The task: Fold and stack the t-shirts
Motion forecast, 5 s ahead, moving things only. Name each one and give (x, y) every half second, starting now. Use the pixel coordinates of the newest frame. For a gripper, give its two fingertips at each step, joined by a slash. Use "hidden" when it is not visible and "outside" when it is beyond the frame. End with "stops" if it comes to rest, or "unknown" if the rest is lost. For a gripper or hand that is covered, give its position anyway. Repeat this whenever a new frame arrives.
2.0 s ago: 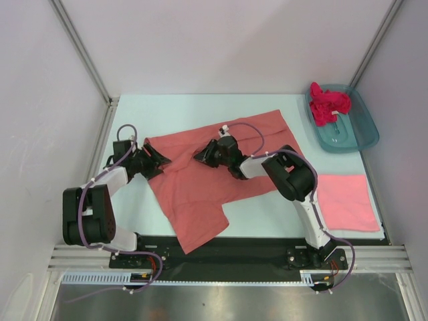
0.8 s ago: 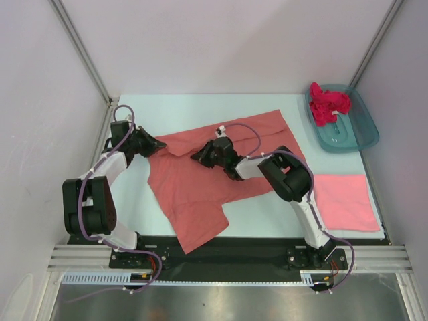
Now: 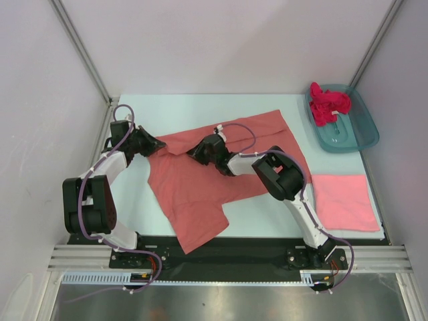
robot's left gripper: (165, 144)/(165, 144) (164, 143)/(164, 143) (165, 155)/(165, 155) (169, 165)/(169, 165) (171, 173)/(171, 173) (171, 177)/(172, 176) (143, 161)/(151, 152) (144, 155)/(150, 147) (145, 141)/(149, 134) (147, 141)/(147, 141) (143, 145)/(147, 139)
robot's right gripper: (188, 153)/(190, 155) (192, 155)/(192, 155) (197, 155)/(197, 155) (209, 155)/(209, 155) (209, 157)/(209, 157) (210, 158)/(210, 158) (211, 158)/(211, 158) (211, 161)/(211, 161) (215, 160)/(215, 160) stops

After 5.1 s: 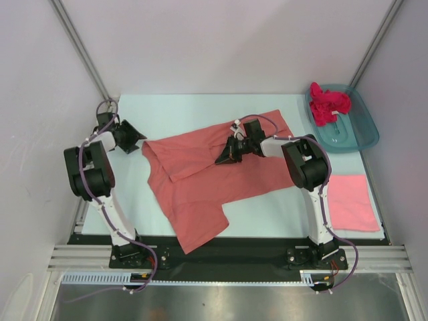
robot's left gripper: (138, 146)/(145, 138) (162, 178)/(172, 169) (168, 186)/(175, 181) (169, 179)/(177, 173) (177, 177)/(178, 176) (179, 178)/(179, 178) (179, 182)/(179, 182) (178, 182)/(178, 182) (179, 186)/(179, 186) (170, 180)/(176, 175) (172, 151)/(176, 147)
robot's right gripper: (216, 163)/(216, 163) (213, 166)/(213, 166) (211, 165)/(211, 165) (211, 165)/(211, 165) (211, 165)/(211, 165) (212, 166)/(212, 166) (213, 167)/(213, 167) (213, 165)/(213, 165) (216, 169)/(216, 169) (237, 146)/(243, 149) (284, 128)/(288, 132)

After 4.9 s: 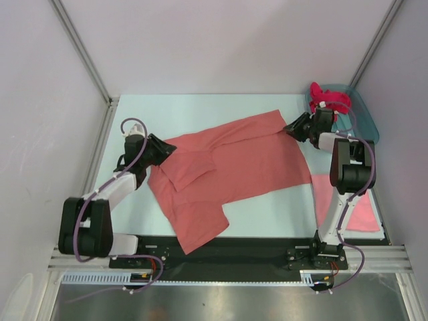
robot's left gripper: (171, 151)/(175, 147) (170, 144)/(173, 140) (168, 143)/(171, 139) (162, 142)/(165, 138) (157, 142)/(159, 138) (150, 147)/(155, 141) (154, 144)/(157, 139) (143, 152)/(149, 145) (172, 199)/(180, 195) (173, 231)/(184, 226) (173, 236)/(179, 231)
robot's right gripper: (284, 129)/(287, 132) (281, 126)/(285, 131) (282, 128)/(284, 131) (285, 130)/(285, 130) (287, 127)/(287, 127) (285, 125)/(288, 127) (277, 122)/(288, 126) (286, 131)/(300, 136) (272, 159)/(287, 163) (272, 170)/(288, 174) (273, 170)/(288, 174)

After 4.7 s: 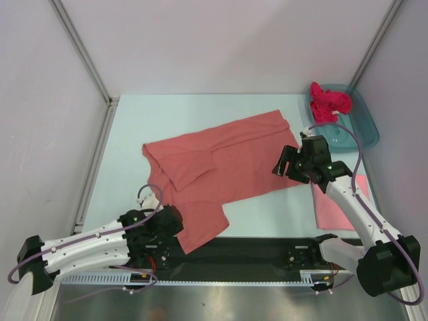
salmon red t-shirt: (222, 173) (222, 173) (222, 172) (222, 170) (223, 169) (223, 168) (223, 167) (224, 159) (224, 153) stops
robot's left gripper: (172, 233)/(181, 227) (174, 236)/(178, 233) (182, 227)/(182, 227) (184, 218)/(184, 218) (187, 213)/(187, 213) (187, 211)/(187, 211) (185, 206)/(185, 206) (172, 183)/(172, 183) (160, 169)/(160, 169) (159, 162)/(159, 162) (159, 155)/(159, 155)
robot's right gripper: (273, 171)/(289, 176) (272, 171)/(287, 176) (272, 172)/(287, 177) (297, 174)/(303, 180) (305, 177)/(310, 184) (304, 177)/(306, 180) (306, 180)/(306, 180) (303, 159)/(303, 159) (295, 136)/(295, 136) (290, 134)/(290, 134) (289, 133)/(289, 133)

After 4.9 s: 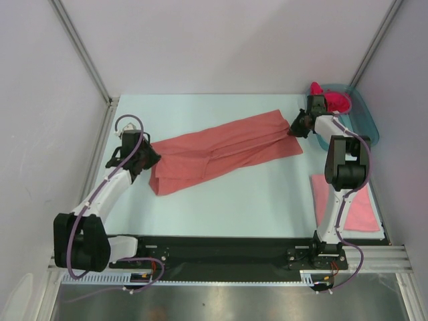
robot's left gripper: (159, 157)/(159, 157) (160, 151)/(160, 151) (159, 152)/(159, 152) (146, 147)/(158, 139) (152, 193)/(164, 181) (155, 195)/(165, 184) (155, 189)/(158, 184) (154, 187)/(154, 187) (149, 192)/(152, 187) (136, 195)/(147, 180) (146, 200)/(155, 186)
robot's right gripper: (289, 133)/(289, 133) (288, 133)/(288, 133) (286, 130)/(289, 131) (291, 132)/(304, 139) (292, 151)/(303, 160) (292, 149)/(303, 158) (294, 149)/(301, 154) (302, 153)/(302, 153) (302, 153)/(302, 153) (299, 158)/(310, 165) (274, 153)/(292, 159)

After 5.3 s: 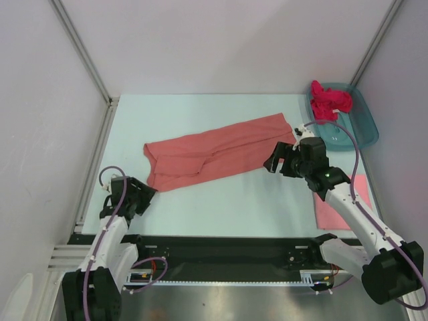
salmon red t-shirt: (221, 153) (219, 153) (212, 153) (198, 153) (191, 152) (191, 152) (191, 152) (206, 160) (219, 168) (222, 171) (222, 171)
robot's left gripper: (149, 203)/(156, 191) (151, 195)/(154, 191) (136, 183)/(136, 183) (114, 155)/(114, 155) (107, 151)/(113, 142) (114, 151)/(119, 141) (119, 146)/(125, 136) (127, 146)/(134, 137) (132, 142)/(138, 133) (144, 149)/(150, 140) (148, 147)/(154, 139)
robot's right gripper: (265, 164)/(283, 167) (262, 164)/(280, 167) (259, 166)/(278, 168) (246, 139)/(264, 141) (256, 131)/(266, 132) (260, 140)/(267, 141) (263, 146)/(265, 147) (278, 164)/(278, 164) (297, 181)/(299, 181) (276, 148)/(292, 153) (216, 121)/(228, 120)

